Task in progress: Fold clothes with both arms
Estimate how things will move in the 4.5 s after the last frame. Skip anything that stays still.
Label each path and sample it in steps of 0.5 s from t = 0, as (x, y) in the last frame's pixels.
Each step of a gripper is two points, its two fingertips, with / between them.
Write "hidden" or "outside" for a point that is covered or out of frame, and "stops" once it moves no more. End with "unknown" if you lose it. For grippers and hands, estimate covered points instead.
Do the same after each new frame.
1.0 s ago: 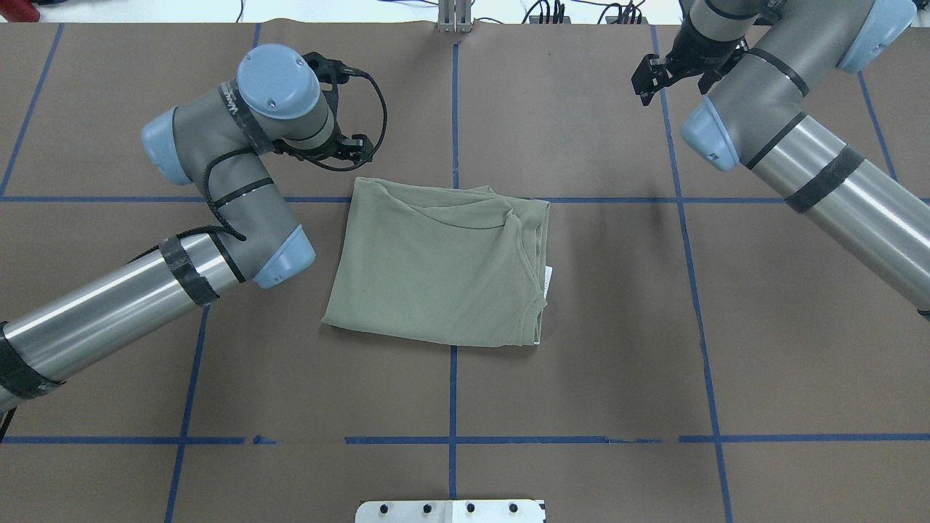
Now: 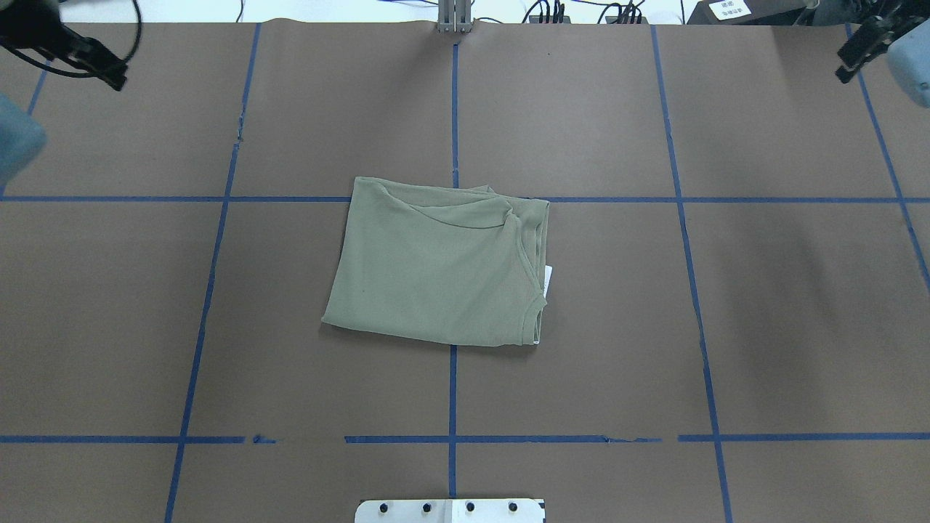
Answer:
robot's left gripper: (54, 55)/(117, 84) outside outside outside outside stops
robot's right gripper: (843, 81)/(897, 61) outside outside outside outside stops

